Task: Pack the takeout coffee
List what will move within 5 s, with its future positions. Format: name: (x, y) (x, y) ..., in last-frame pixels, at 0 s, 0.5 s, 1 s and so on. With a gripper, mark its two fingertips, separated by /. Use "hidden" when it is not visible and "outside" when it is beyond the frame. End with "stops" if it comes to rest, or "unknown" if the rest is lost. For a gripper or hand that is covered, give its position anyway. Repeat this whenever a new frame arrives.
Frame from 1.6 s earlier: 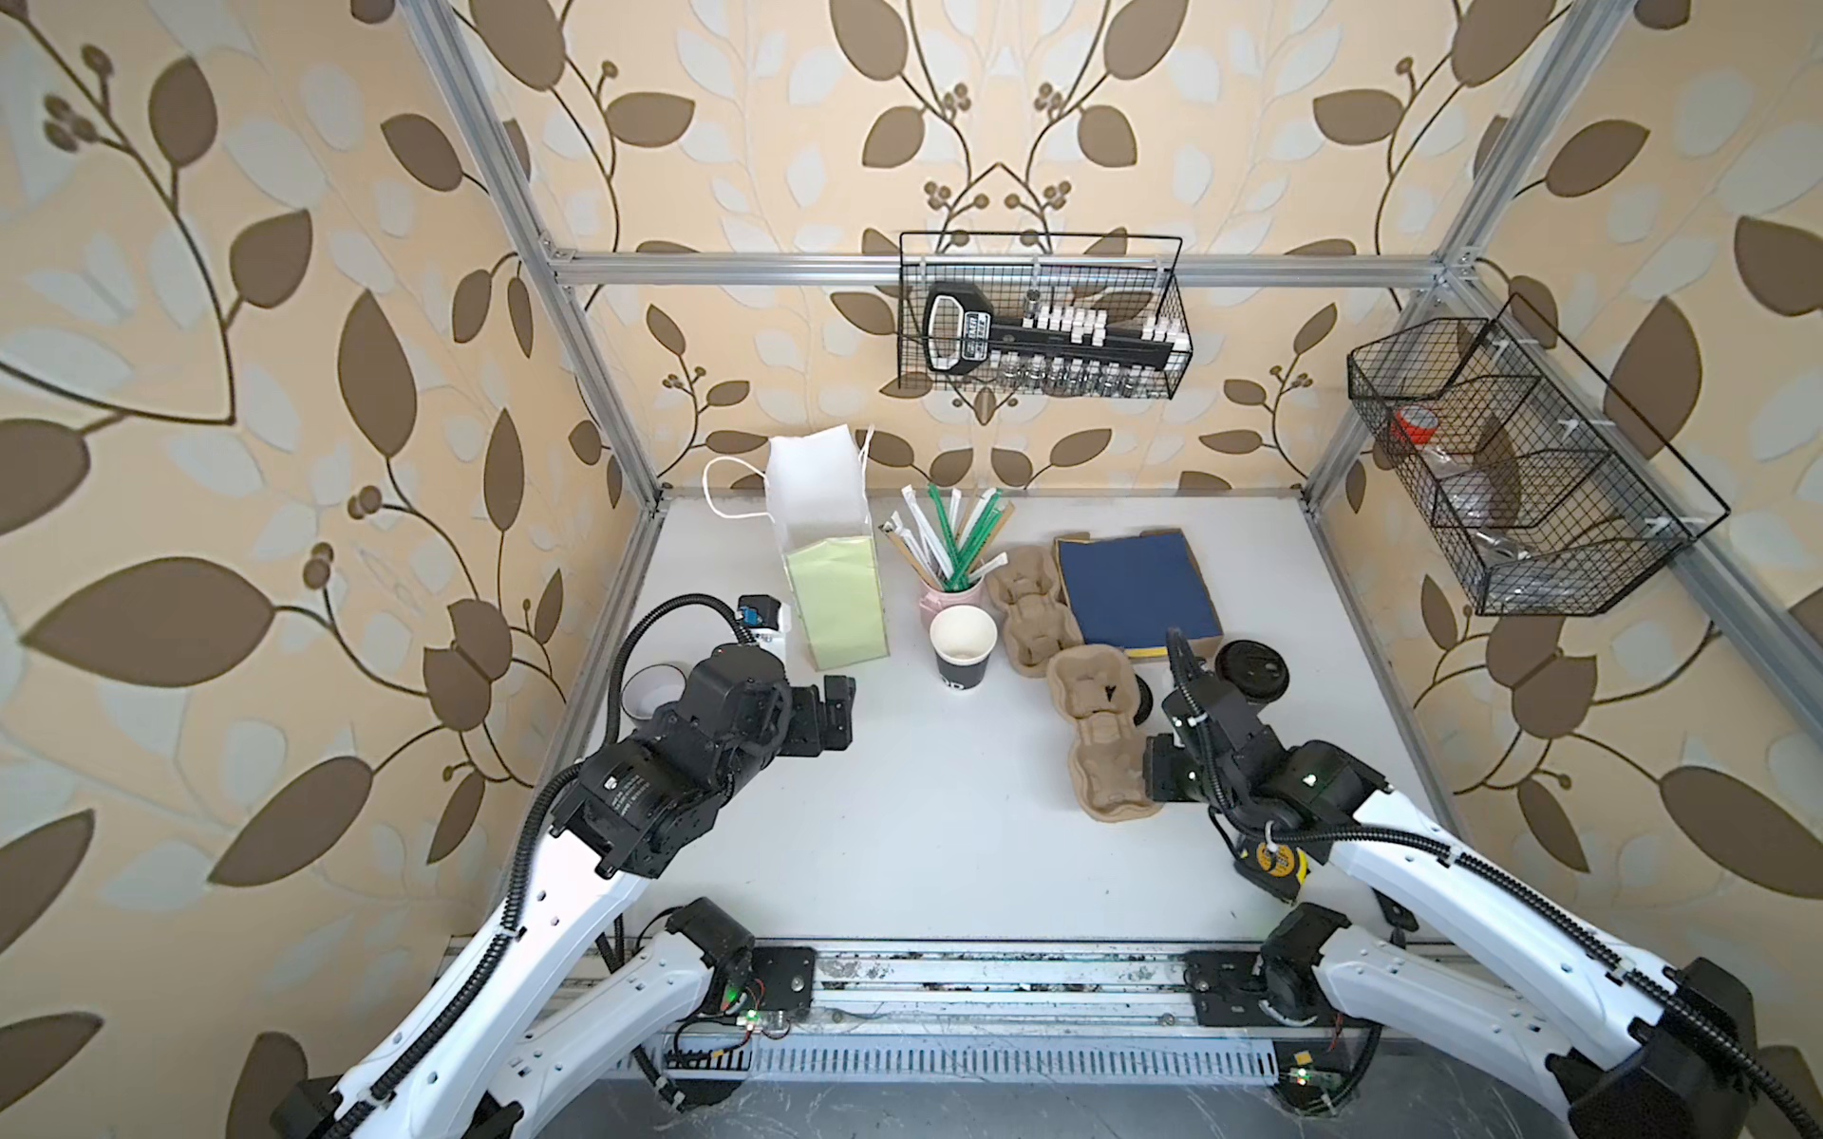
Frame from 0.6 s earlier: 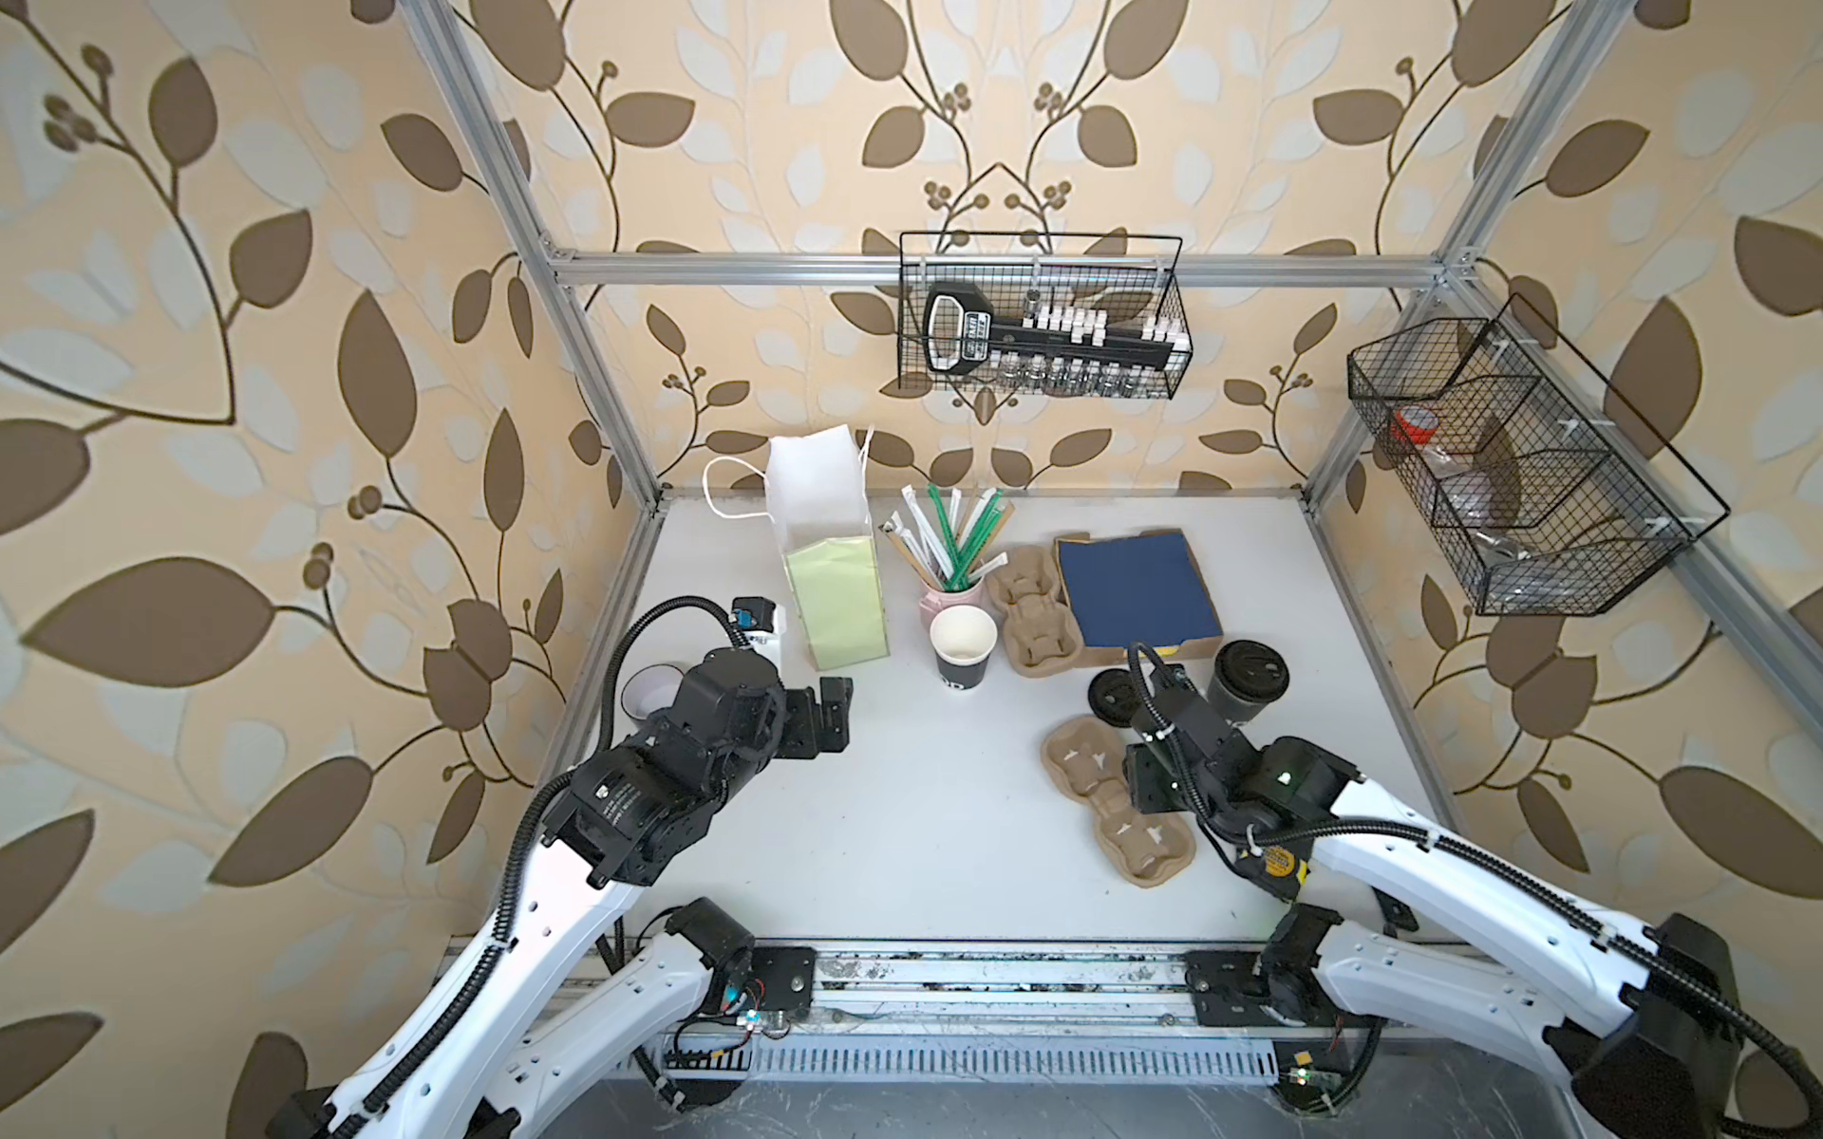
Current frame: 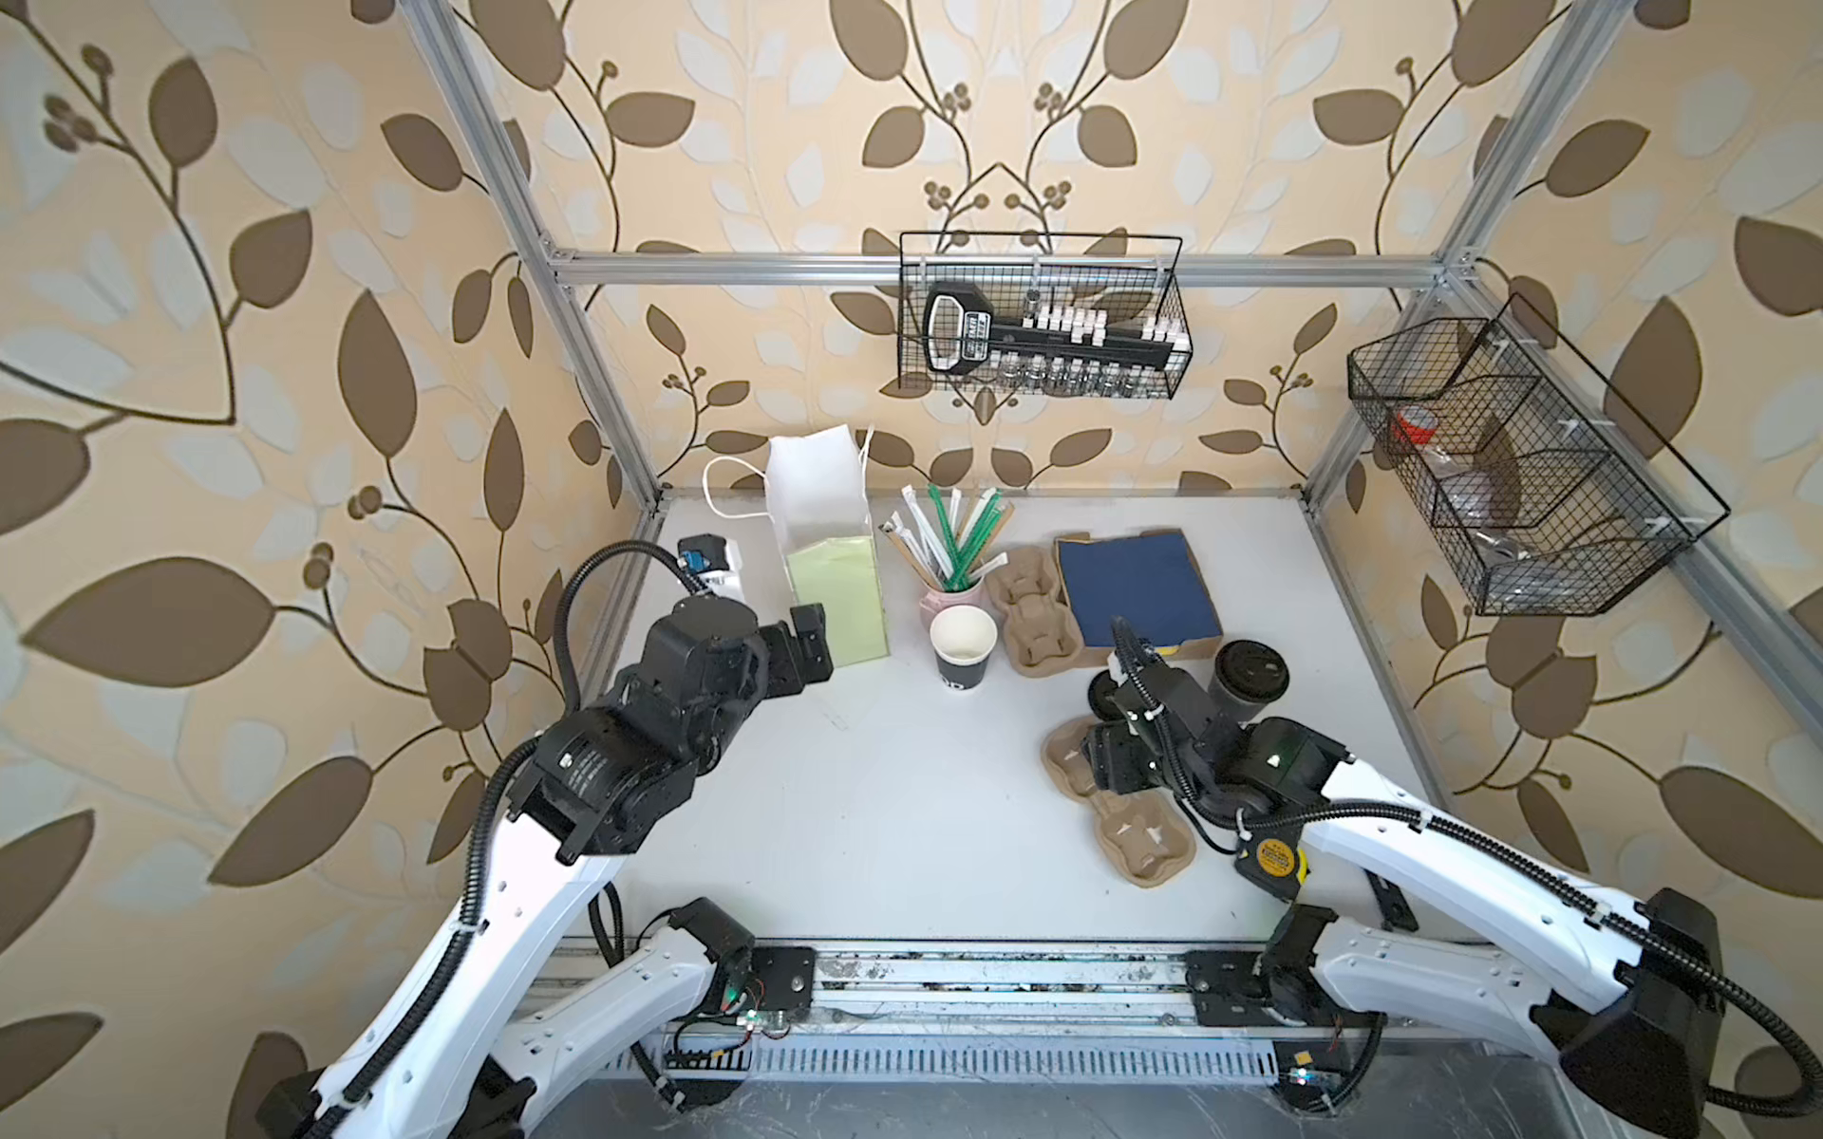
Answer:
green and white paper bag: (826, 547) (826, 547) (826, 547) (824, 547) (816, 548) (760, 553) (781, 629) (832, 712) (855, 769) stops
robot's left gripper: (732, 626)/(821, 611) (705, 566)/(779, 531) (735, 547)/(788, 522) (757, 536)/(781, 524) (770, 524)/(772, 523) (707, 546)/(709, 545) (703, 666)/(704, 665) (756, 716)/(757, 714) (775, 777)/(776, 775) (786, 771)/(787, 770) (806, 763)/(823, 749)
robot's right gripper: (1084, 746)/(1137, 736) (1072, 752)/(1144, 735) (1070, 759)/(1145, 736) (1070, 765)/(1146, 741) (1073, 765)/(1149, 741) (1082, 762)/(1160, 739) (1088, 747)/(1166, 728) (1069, 726)/(1147, 708) (1051, 700)/(1129, 681) (1035, 679)/(1110, 660) (971, 695)/(1040, 678)

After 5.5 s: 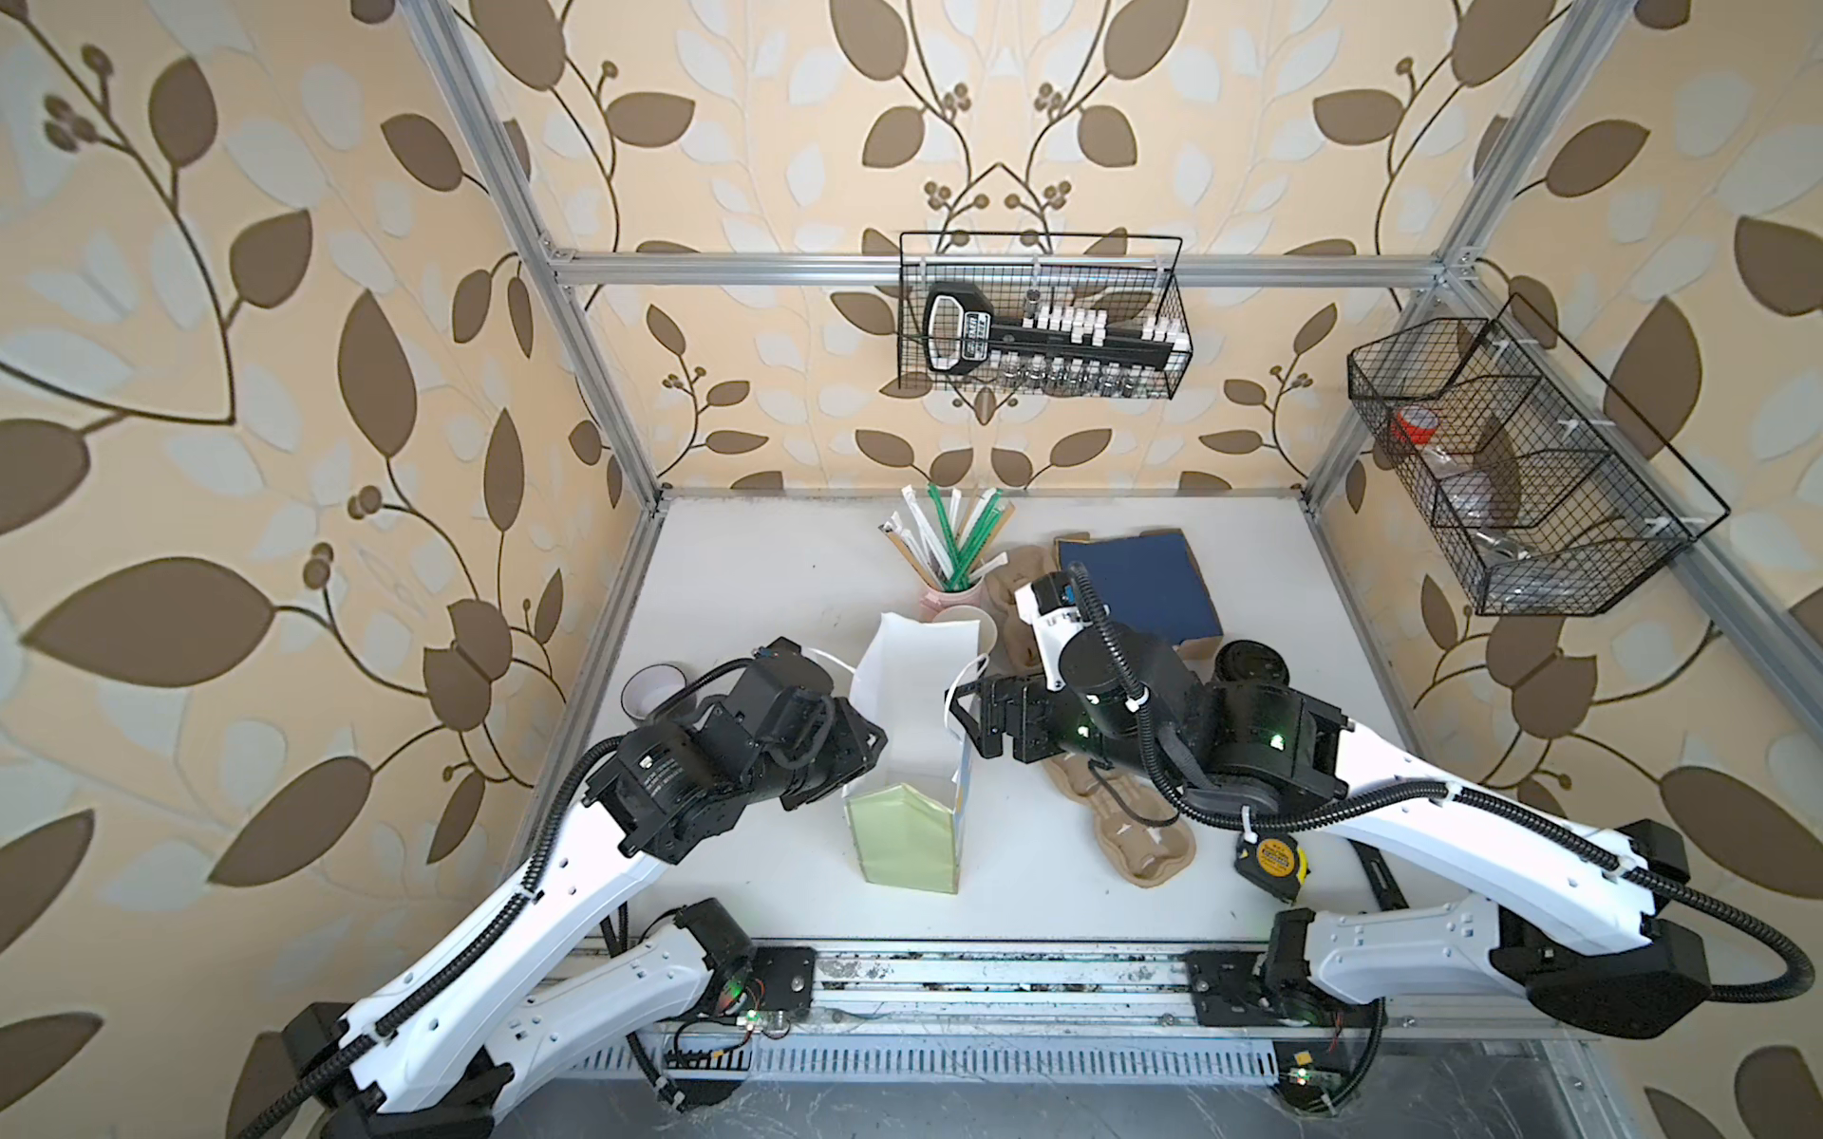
green and white paper bag: (911, 749) (952, 738) (978, 732) (991, 729) (991, 729) (991, 729) (991, 729) (991, 729) (991, 729) (1006, 731) (1014, 732)
robot's left gripper: (866, 750)/(885, 737) (905, 746)/(925, 735) (938, 743)/(959, 731) (941, 734)/(965, 718) (894, 704)/(962, 671) (809, 728)/(888, 713) (796, 806)/(875, 797) (839, 847)/(911, 829) (861, 861)/(930, 839) (888, 860)/(955, 837) (870, 824)/(939, 805)
robot's right gripper: (949, 696)/(1019, 683) (1014, 677)/(1083, 666) (1123, 693)/(1195, 692) (1112, 782)/(1182, 778) (1092, 790)/(1146, 783) stops

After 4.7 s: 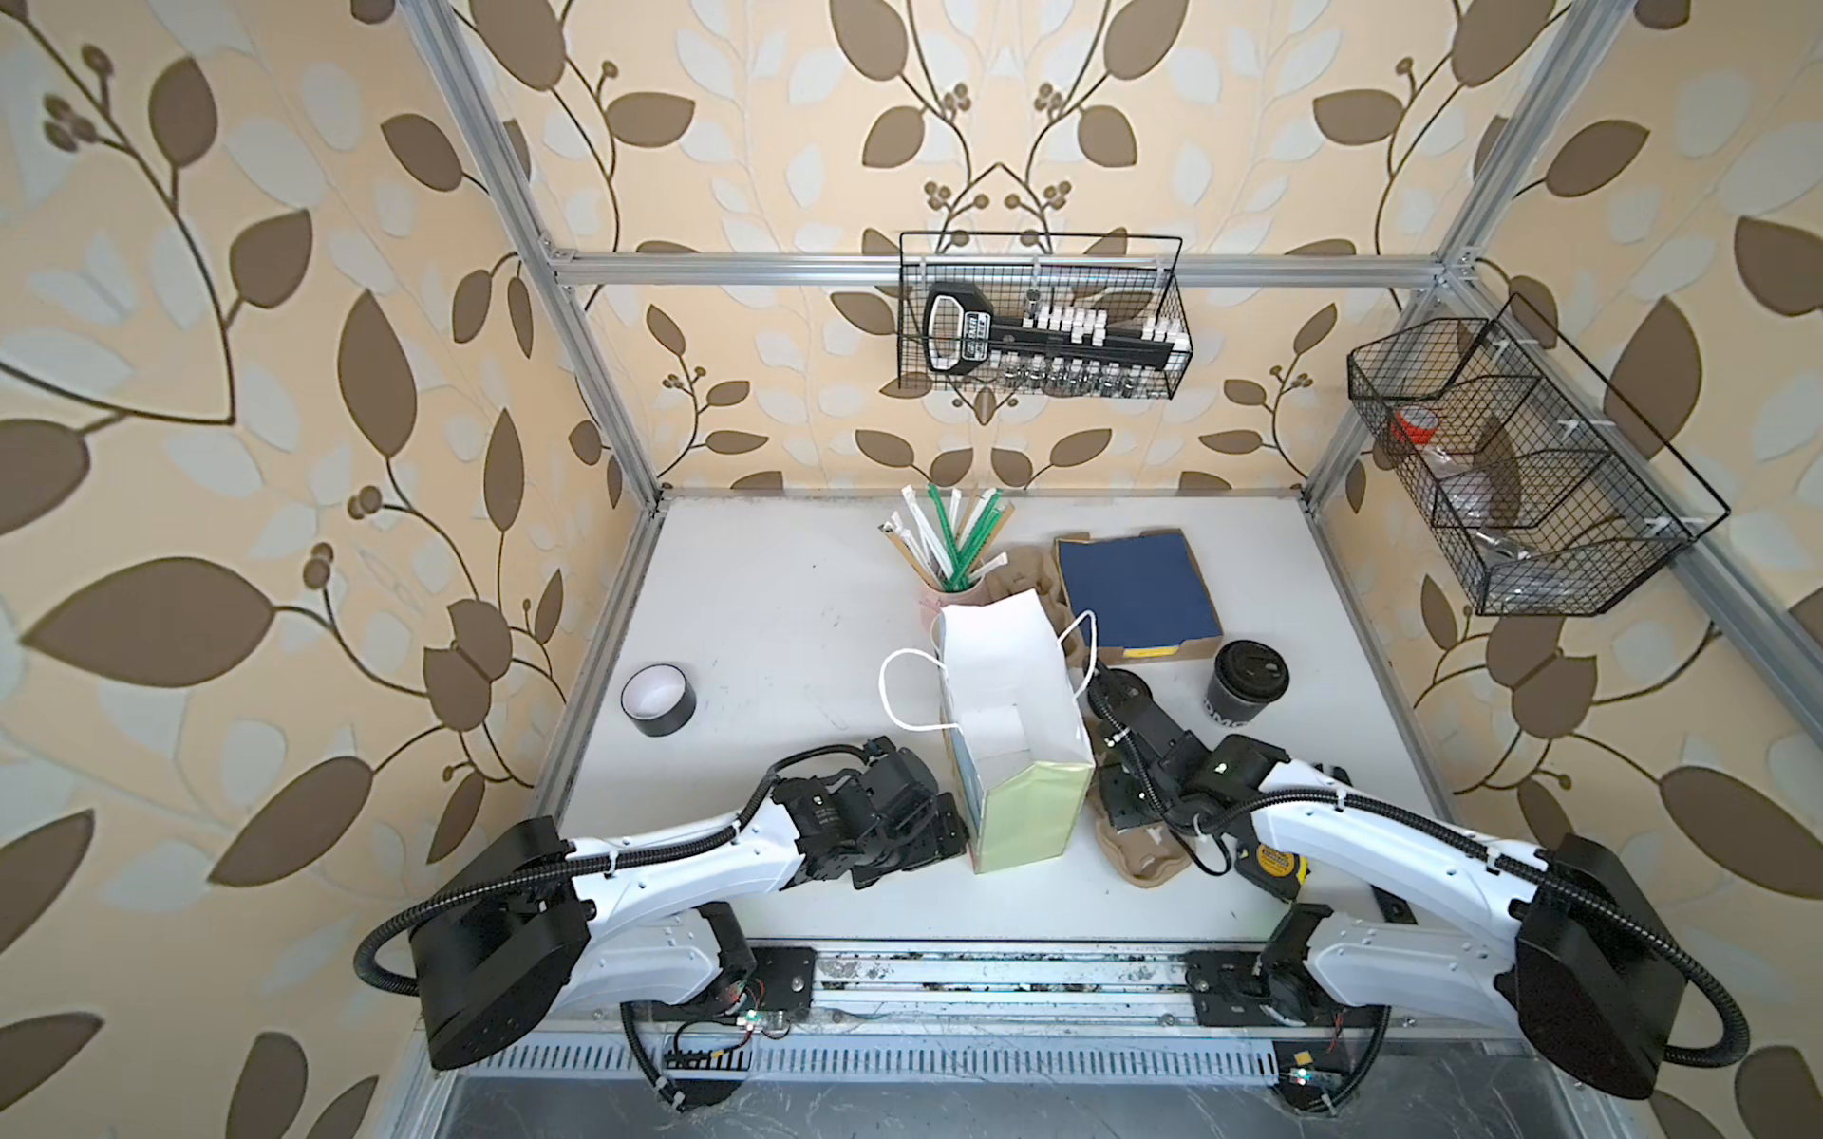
brown pulp cup carrier: (1120, 800) (1120, 800) (1120, 800) (1121, 800) (1126, 800) (1128, 800) (1128, 800) (1128, 800) (1128, 800) (1133, 791) (1157, 751)
robot's left gripper: (899, 857)/(965, 834) (828, 786)/(903, 772) (750, 732)/(837, 729) (725, 723)/(816, 724) stops
robot's right gripper: (1103, 794)/(1135, 787) (1103, 796)/(1133, 790) (1099, 796)/(1134, 789) (1102, 799)/(1133, 792) (1103, 799)/(1130, 793) (1108, 789)/(1140, 784) (1105, 798)/(1140, 792) (1103, 799)/(1133, 792) (1105, 798)/(1131, 793) (1108, 793)/(1132, 789) (1126, 765)/(1150, 762)

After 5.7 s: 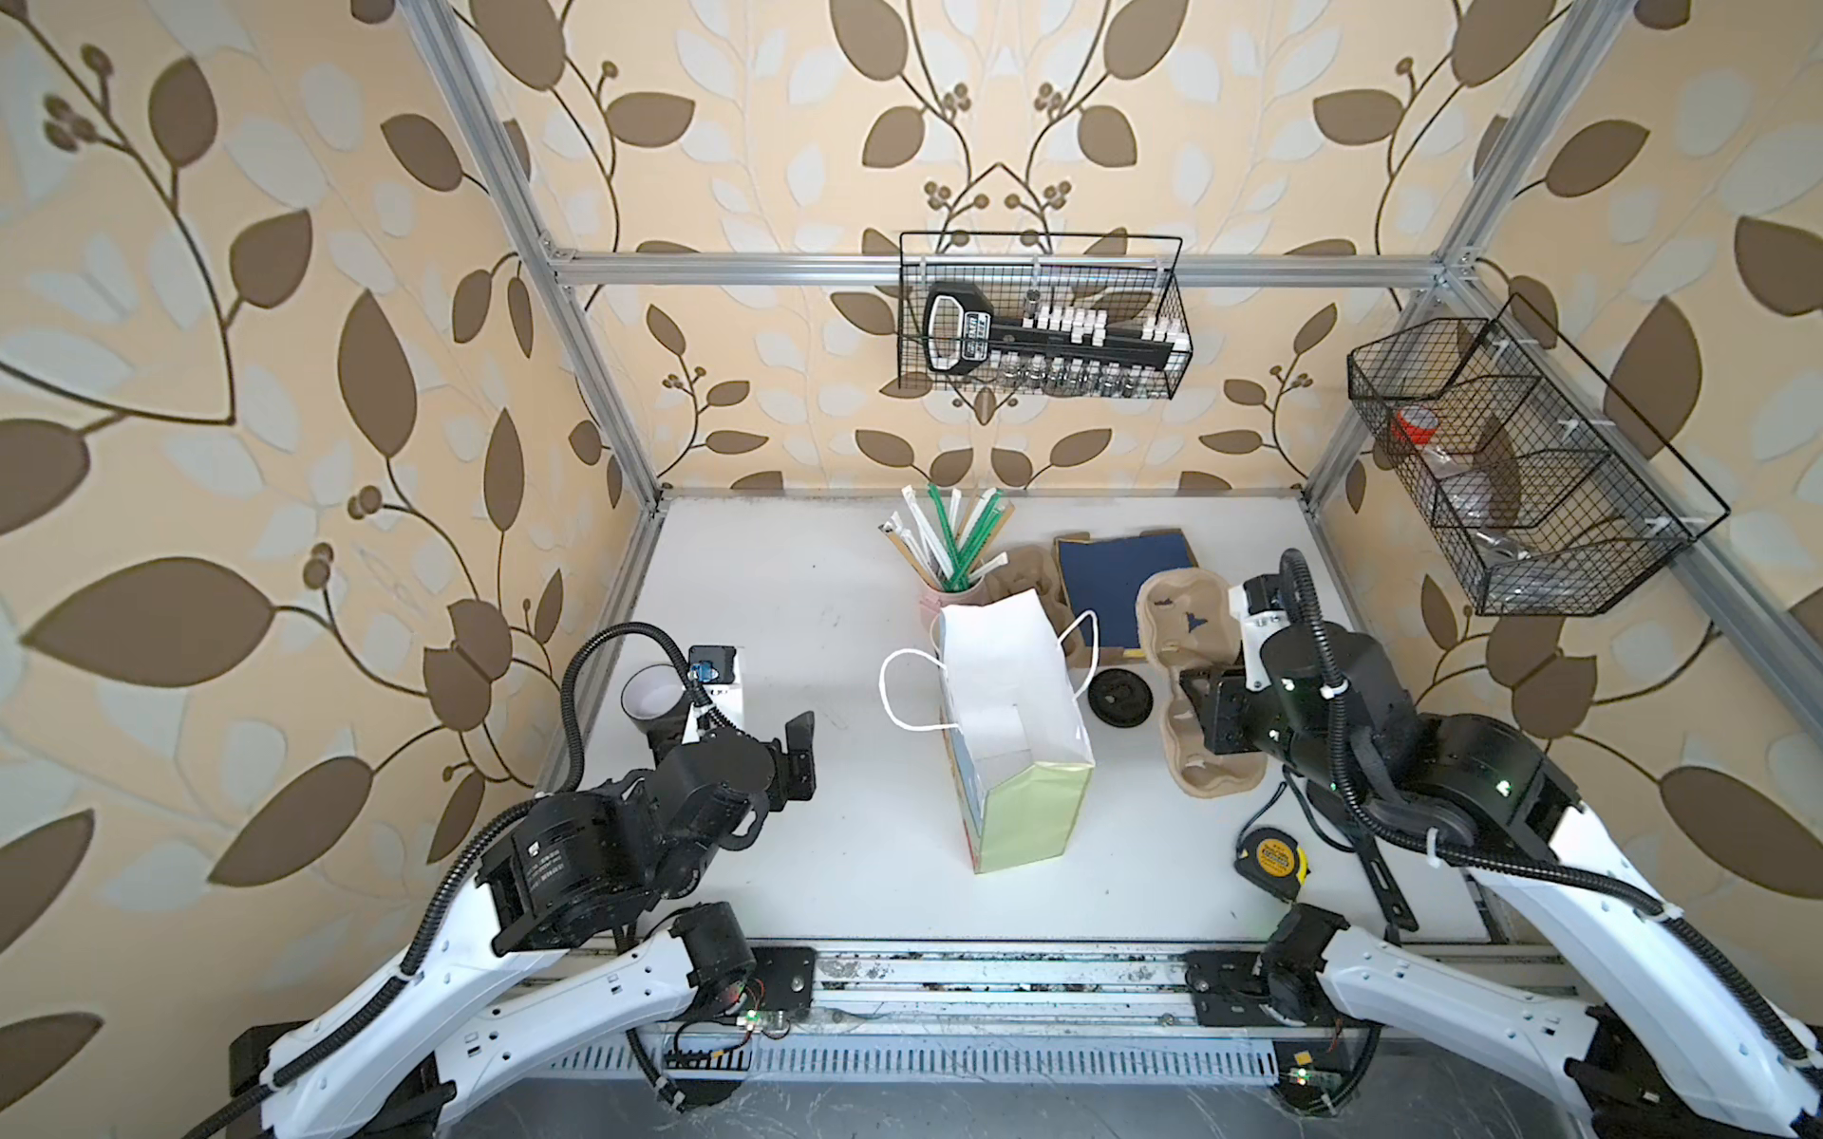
brown pulp cup carrier: (1199, 681) (1164, 635) (1054, 624) (1035, 628) (1047, 615) (1003, 633) (1004, 646) (1006, 658) stops
robot's left gripper: (721, 716)/(812, 720) (723, 718)/(814, 721) (724, 719)/(815, 722) (727, 720)/(817, 724) (774, 744)/(860, 748) (785, 783)/(866, 778) stops
robot's right gripper: (1183, 678)/(1209, 677) (1152, 623)/(1178, 619) (1035, 625)/(1062, 616) (1019, 623)/(1047, 615) (1036, 608)/(1065, 600) (983, 632)/(1011, 623) (989, 650)/(1015, 641) (991, 651)/(1019, 644) (994, 665)/(1021, 658) stops

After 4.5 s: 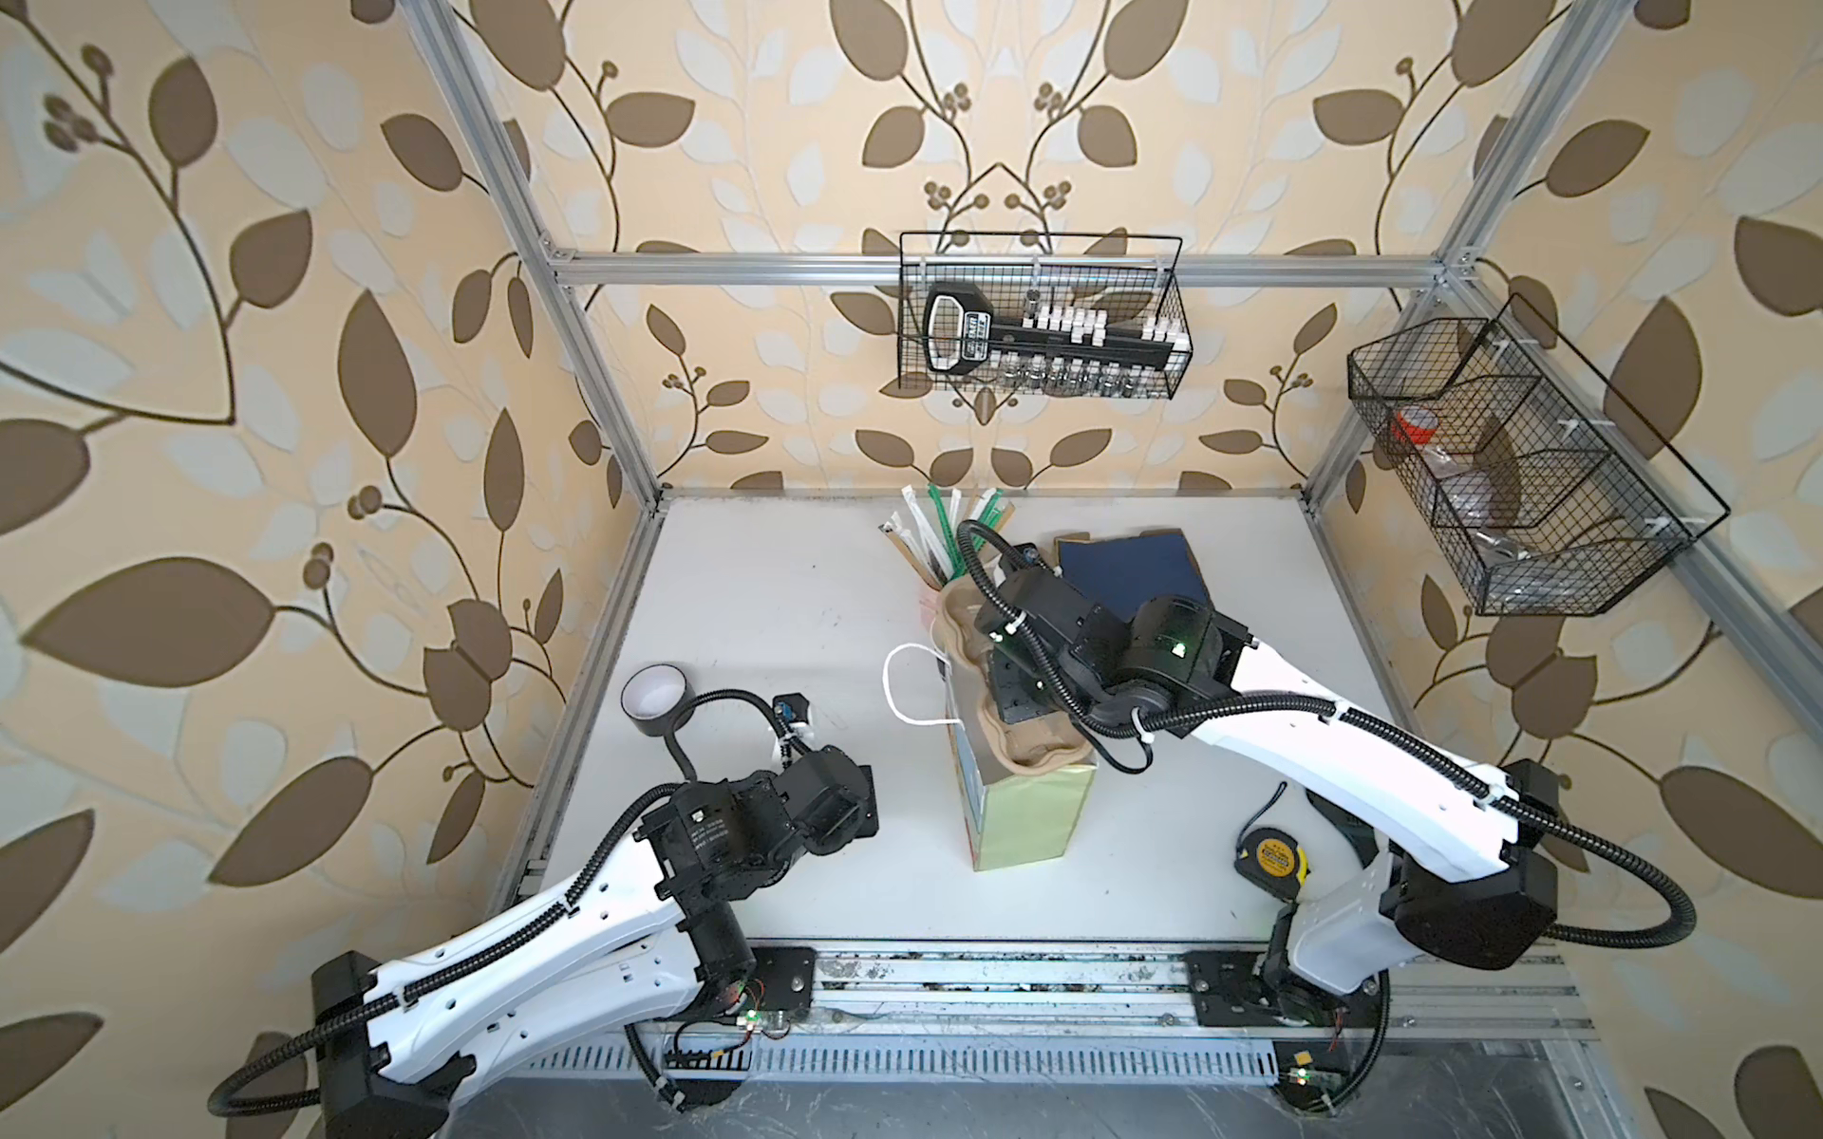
brown pulp cup carrier: (1011, 675) (1011, 663) (1011, 650) (1006, 632) (1004, 634) (1008, 647) (1018, 659) (1026, 672) (1030, 689) (1038, 693) (1048, 703)
robot's right gripper: (998, 672)/(1024, 666) (999, 664)/(1024, 659) (995, 642)/(1020, 638) (991, 628)/(1014, 625) (983, 621)/(1007, 619) (987, 638)/(1010, 636) (999, 651)/(1023, 648) (1004, 667)/(1027, 663) (1008, 688)/(1031, 684) (1022, 685)/(1046, 680) (1026, 699)/(1050, 693)

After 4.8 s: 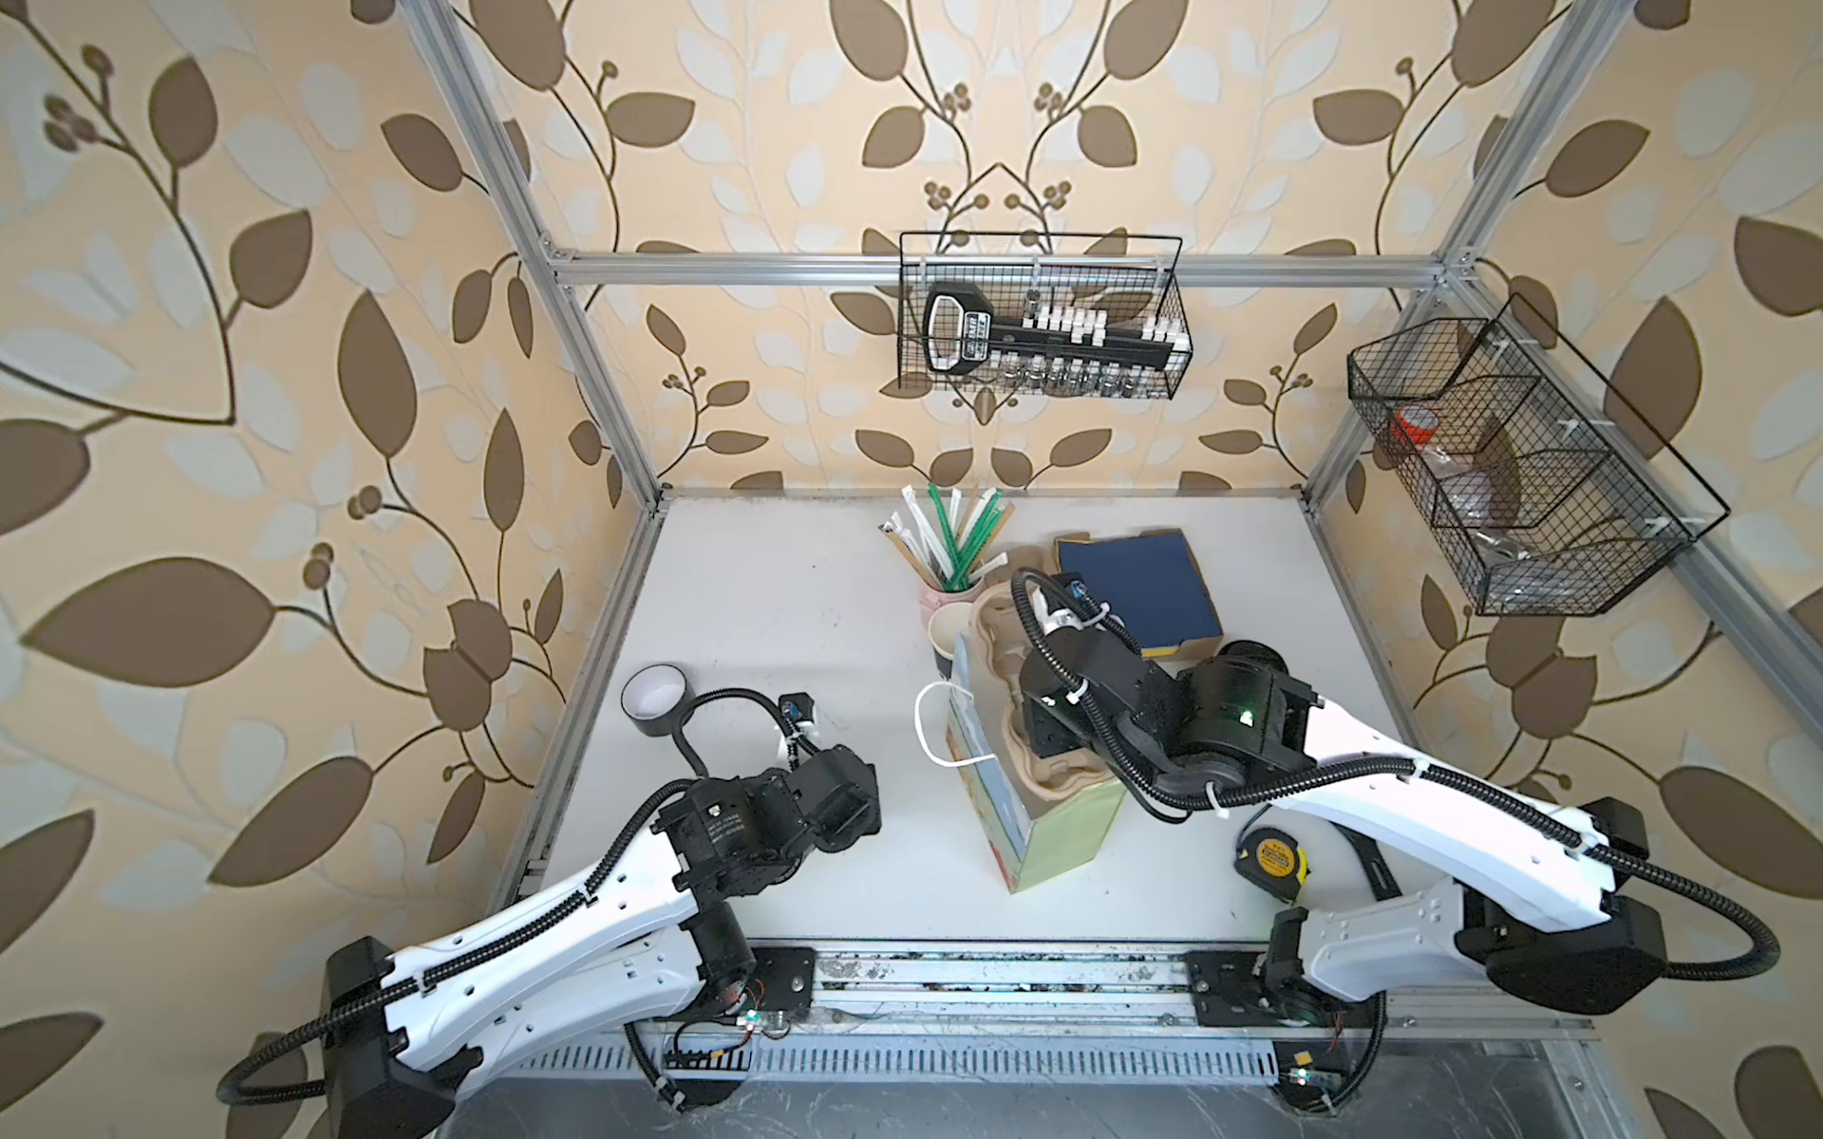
green and white paper bag: (1037, 749) (1042, 763) stops
brown pulp cup carrier: (1045, 689) (1050, 720) (1049, 744) (1051, 756) (1052, 763) stops
robot's right gripper: (1025, 687)/(1050, 681) (1031, 714)/(1056, 707) (1029, 734)/(1053, 726) (1033, 745)/(1057, 736) (1036, 754)/(1060, 745) (1035, 772)/(1058, 762) (1031, 775)/(1052, 764) (1040, 783)/(1060, 771) (1033, 787)/(1052, 775) stops

